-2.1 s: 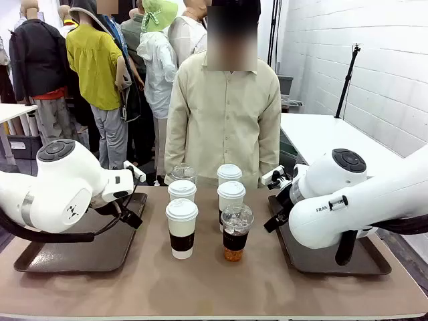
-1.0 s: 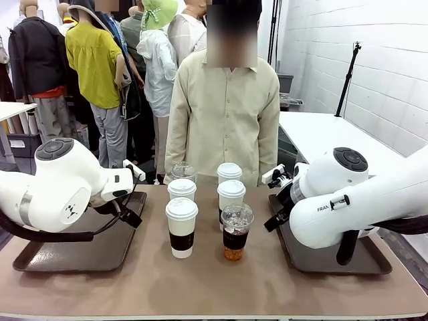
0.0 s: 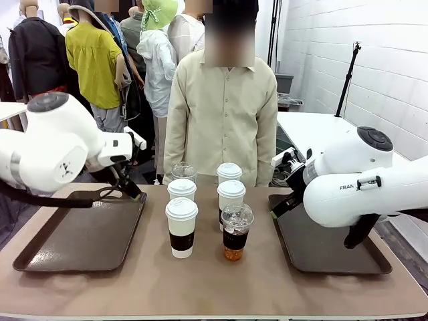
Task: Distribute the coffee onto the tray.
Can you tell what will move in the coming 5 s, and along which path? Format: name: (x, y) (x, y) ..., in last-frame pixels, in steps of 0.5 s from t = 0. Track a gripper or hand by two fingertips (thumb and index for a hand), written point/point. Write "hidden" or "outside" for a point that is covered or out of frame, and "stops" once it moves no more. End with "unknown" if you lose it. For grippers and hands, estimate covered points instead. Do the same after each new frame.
white lidded paper cup with black sleeve: (231, 206) (231, 206) (231, 206) (231, 206) (231, 206) (231, 206) (231, 206) (231, 206) (232, 202) (237, 174) (234, 130)
hand on the right: outside outside outside outside outside outside outside (246, 161)/(251, 166) (227, 175)/(233, 190) (235, 146)/(241, 158) (234, 102)/(238, 115)
robot's left gripper: (142, 200)/(122, 186) (145, 180)/(125, 164) (142, 173)/(122, 157) (144, 169)/(127, 154) (143, 168)/(133, 152) (142, 173)/(136, 157) stops
robot's right gripper: (293, 201)/(274, 214) (300, 189)/(282, 202) (298, 165)/(279, 178) (293, 165)/(276, 177) (294, 162)/(280, 173) (292, 163)/(282, 176) (291, 161)/(281, 175) (291, 162)/(281, 175) (291, 162)/(281, 175) (291, 162)/(281, 175) (291, 178)/(286, 193)

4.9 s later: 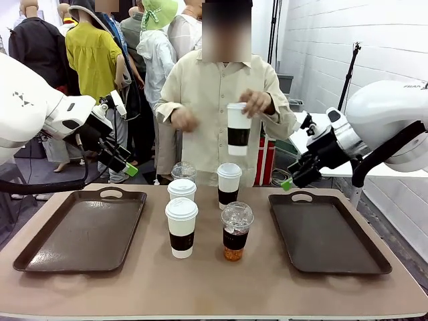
white lidded paper cup with black sleeve: (239, 129) (217, 132) (185, 141) (126, 162) (91, 181) (87, 185) stops
hand on the left: (196, 120)/(194, 130) (206, 116)/(203, 130) (188, 121)/(178, 137) (129, 146)/(113, 154) (99, 171)/(76, 164) (98, 166)/(76, 161) (138, 179)/(118, 175) outside outside outside (189, 178)/(166, 191)
hand on the right: (239, 100)/(243, 113) (214, 109)/(218, 124) (213, 126)/(216, 138) (236, 168)/(238, 175) outside outside outside outside outside outside outside
robot's right gripper: (290, 173)/(283, 188) (297, 189)/(295, 206) (292, 200)/(290, 218) (288, 209)/(288, 227) (287, 209)/(287, 227) (279, 216)/(281, 234) (268, 220)/(270, 238) (257, 224)/(260, 241) (250, 223)/(254, 240) (245, 224)/(250, 242) (238, 224)/(243, 242)

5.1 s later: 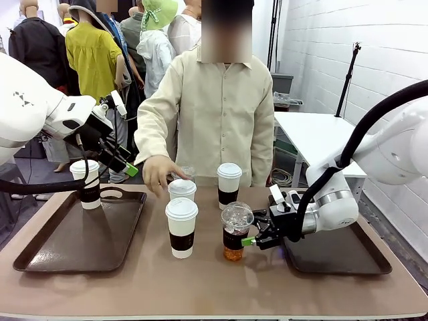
white lidded paper cup with black sleeve: (182, 227) (184, 213) (186, 198) (173, 153) (123, 141) (73, 173) (59, 205) stops
clear plastic cup of iced coffee: (236, 231) (235, 231) (234, 231) (236, 228) (254, 213) (287, 200) (308, 210) (310, 225) (314, 232) stops
hand on the left: (189, 178)/(166, 191) (192, 171)/(174, 184) (195, 163)/(181, 176) (181, 122)/(169, 132) (134, 114)/(115, 121) (84, 148)/(60, 152) (75, 182)/(41, 185) (72, 170)/(40, 178) (156, 159)/(146, 165) outside outside
robot's right gripper: (237, 225)/(242, 242) (231, 226)/(237, 243) (229, 228)/(233, 240) (229, 229)/(233, 239) (245, 210)/(248, 220) (289, 193)/(292, 202) (301, 208)/(305, 218) (304, 222)/(308, 234) (307, 231)/(312, 243) (308, 229)/(313, 243) (311, 228)/(319, 246)

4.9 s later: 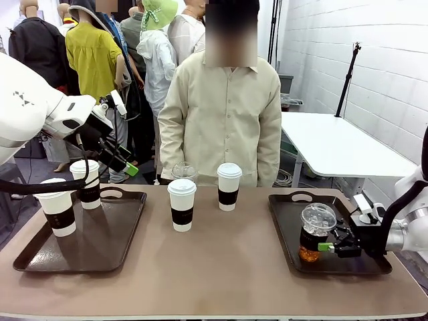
white lidded paper cup with black sleeve: (182, 205) (182, 205) (182, 205) (182, 205) (181, 202) (169, 194) (127, 180) (97, 194) (90, 196) stops
hand on the left: outside outside (172, 178)/(165, 183) (165, 169)/(152, 174) (191, 174)/(171, 186) (182, 169)/(163, 181) (141, 156)/(118, 163) (106, 173)/(81, 177) (102, 180)/(72, 178) (145, 159)/(127, 161) (180, 164)/(172, 170)
robot's right gripper: (311, 228)/(318, 246) (318, 227)/(324, 244) (332, 233)/(339, 250) (337, 232)/(344, 249) (338, 231)/(345, 248) (340, 208)/(343, 221) (324, 194)/(327, 206) (305, 191)/(307, 203) (288, 187)/(292, 198) (283, 186)/(287, 197) (284, 186)/(287, 197)

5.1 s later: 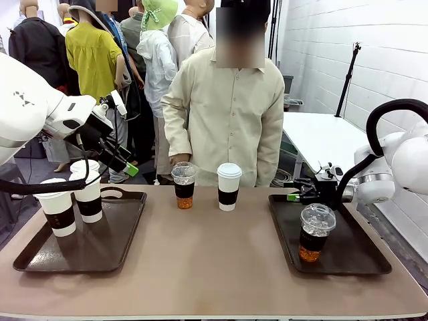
white lidded paper cup with black sleeve: (229, 187) (229, 187) (229, 187) (229, 186) (230, 184) (228, 176) (215, 146) (190, 147) (162, 161) (135, 176) (118, 185)
hand on the left: (187, 167)/(179, 173) (187, 170)/(179, 175) (186, 175)/(179, 181) (183, 174)/(176, 181) (184, 168)/(176, 175) (192, 155)/(184, 164) (213, 125)/(211, 139) (190, 132)/(186, 144) (168, 146)/(157, 153) (146, 160)/(128, 161) (150, 166)/(136, 156)
hand on the right: outside outside outside (252, 158)/(260, 168) (237, 159)/(245, 172) (223, 152)/(232, 167) (214, 122)/(218, 135) (199, 121)/(199, 133) outside outside outside
robot's right gripper: (284, 186)/(288, 197) (284, 186)/(288, 197) (284, 186)/(288, 197) (284, 186)/(288, 197) (284, 186)/(288, 197) (284, 186)/(288, 197) (284, 186)/(287, 197) (271, 183)/(274, 194) (256, 175)/(258, 184) (244, 178)/(247, 188) (242, 178)/(245, 188)

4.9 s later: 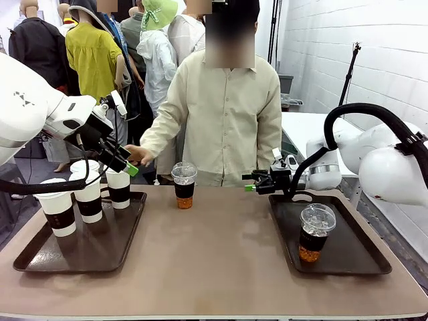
hand on the left: (141, 163)/(124, 148) (179, 175)/(172, 181) outside outside outside outside outside outside outside outside outside
robot's right gripper: (242, 178)/(245, 188) (242, 178)/(245, 188) (231, 180)/(232, 190) (219, 180)/(219, 190) (213, 180)/(213, 189) (213, 180)/(213, 189) (206, 181)/(205, 191) (197, 182)/(197, 192) (192, 182)/(191, 192) (187, 183)/(187, 192) (182, 184)/(182, 193)

